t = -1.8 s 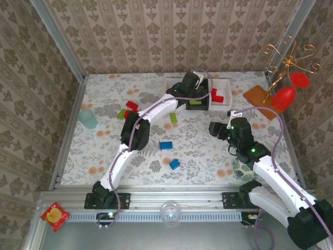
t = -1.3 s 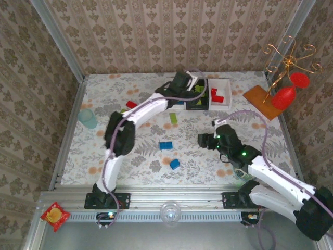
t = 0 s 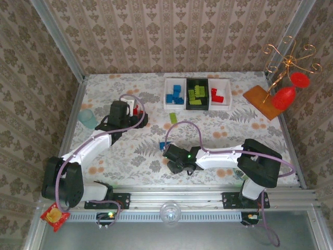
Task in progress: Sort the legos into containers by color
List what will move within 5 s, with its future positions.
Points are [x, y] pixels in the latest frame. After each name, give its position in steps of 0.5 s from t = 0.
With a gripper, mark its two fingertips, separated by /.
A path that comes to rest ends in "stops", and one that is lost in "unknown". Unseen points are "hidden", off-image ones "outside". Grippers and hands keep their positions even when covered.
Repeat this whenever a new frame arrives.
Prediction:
long blue lego brick: [166, 145] [166, 145] [166, 145] [166, 145] [166, 145] hidden hidden hidden hidden hidden [178, 97]
robot's left gripper: [130, 115]/[145, 116] [131, 117]/[145, 117] [132, 117]/[146, 117] [132, 117]/[147, 117] [128, 122]/[142, 121] [126, 120]/[140, 119] [126, 120]/[140, 119] [126, 120]/[140, 119] [126, 120]/[140, 119] [126, 119]/[140, 119] [131, 121]/[144, 120]
robot's right gripper: [173, 165]/[179, 160] [176, 112]/[183, 111] [170, 87]/[177, 87] [169, 83]/[180, 83] [161, 130]/[175, 125] [160, 145]/[176, 139] [165, 145]/[178, 142] [166, 134]/[177, 131] [169, 90]/[180, 90] [170, 89]/[184, 88] [181, 107]/[196, 105]

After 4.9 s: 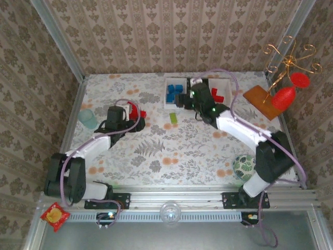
green lego brick: [173, 118] [173, 118] hidden hidden hidden hidden hidden [203, 100] stops
robot's left gripper: [129, 122]/[142, 121] [143, 114]/[155, 115] [166, 115]/[178, 118] [168, 117]/[178, 119] [168, 119]/[174, 120] [177, 106]/[183, 108] [193, 88]/[199, 90] [189, 92]/[198, 95] [123, 106]/[135, 106] [110, 124]/[120, 122] [112, 119]/[122, 116]
robot's right gripper: [179, 96]/[194, 95] [192, 127]/[207, 124] [203, 132]/[219, 130] [207, 131]/[223, 130] [207, 131]/[223, 130] [210, 130]/[226, 129] [213, 129]/[229, 129] [212, 129]/[229, 129] [209, 130]/[225, 130] stops

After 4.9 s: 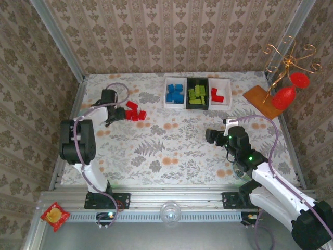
green lego brick: hidden hidden hidden hidden hidden hidden [119, 107] [119, 107] [120, 107] [132, 106] [159, 102]
small red lego brick: [128, 115] [129, 114] [132, 112] [133, 110] stops
robot's left gripper: [113, 118]/[122, 115] [112, 120]/[121, 117] [115, 119]/[125, 116] [117, 116]/[127, 113] [117, 115]/[127, 112] [114, 111]/[125, 109] [114, 110]/[127, 107] [115, 107]/[128, 104] [115, 107]/[126, 104] [120, 104]/[131, 102] [171, 97]/[182, 99]

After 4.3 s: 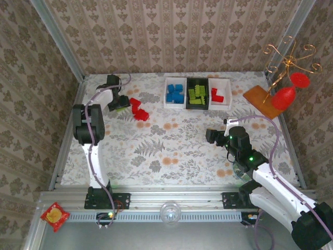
green lego brick: [121, 108] [148, 104] [175, 100] [197, 97] [197, 97] [197, 97] [197, 97] [197, 97] [197, 97] [197, 97] hidden
long red lego brick: [139, 115] hidden hidden hidden hidden hidden hidden hidden hidden [141, 108] [141, 108]
robot's left gripper: [116, 108]/[127, 105] [150, 99]/[161, 100] [185, 91]/[195, 93] [190, 84]/[202, 89] [159, 97]/[173, 103] [140, 122]/[153, 123] [140, 117]/[152, 117] [144, 114]/[155, 115] [154, 117]/[160, 118] [192, 104]/[197, 107] [213, 90]/[219, 93]
robot's right gripper: [209, 129]/[226, 128] [212, 128]/[228, 128] [213, 129]/[230, 129] [213, 129]/[230, 129] [205, 133]/[221, 132] [203, 132]/[220, 130] [206, 131]/[223, 129] [206, 131]/[223, 129] [206, 131]/[223, 129] [223, 128]/[241, 130] [225, 128]/[243, 131]

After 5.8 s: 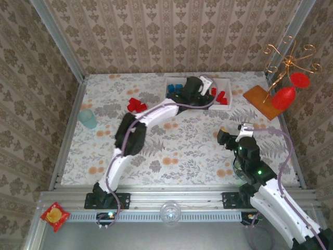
long red lego brick: [135, 102] hidden [135, 102] [136, 103] [146, 115] [147, 128] stops
small red lego brick: [132, 107] [132, 107] [132, 107] [132, 107] [134, 119] hidden hidden hidden [136, 122] stops
long red lego brick: [141, 108] [141, 108] [141, 108] [141, 108] [147, 120] [165, 134] [169, 136] [170, 136] [171, 135] hidden hidden
robot's left gripper: [204, 93]/[212, 98] [137, 95]/[149, 96] [128, 93]/[137, 91] [134, 96]/[140, 95] [142, 110]/[148, 110] [162, 122]/[168, 123] [130, 117]/[141, 115] [126, 116]/[137, 113] [128, 118]/[138, 114] [131, 116]/[141, 112] [128, 120]/[139, 116]
robot's right gripper: [223, 129]/[240, 131] [197, 122]/[213, 121] [188, 120]/[204, 119] [190, 124]/[206, 123] [191, 124]/[207, 123] [192, 126]/[208, 124] [169, 140]/[183, 133] [166, 138]/[174, 134] [187, 121]/[193, 119] [215, 89]/[221, 90] [213, 85]/[222, 87]

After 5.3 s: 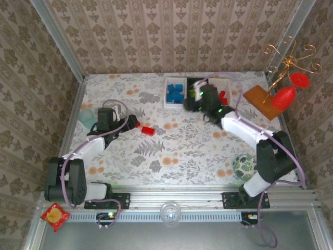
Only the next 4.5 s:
long red lego brick: [148, 131] [148, 130] [148, 130] [169, 120] [203, 103] [219, 88] hidden [220, 91] stops
robot's left gripper: [124, 123]/[135, 119] [120, 125]/[131, 120] [119, 125]/[130, 120] [121, 123]/[132, 119] [136, 121]/[147, 118] [141, 117]/[151, 116] [139, 117]/[150, 116] [120, 122]/[132, 117] [108, 126]/[120, 120] [106, 126]/[118, 120]
robot's right gripper: [187, 100]/[199, 98] [153, 140]/[162, 130] [147, 135]/[153, 128] [160, 134]/[163, 131] [204, 103]/[209, 103] [214, 91]/[219, 92] [217, 83]/[224, 85] [177, 100]/[188, 98] [140, 128]/[151, 121] [134, 126]/[143, 120]

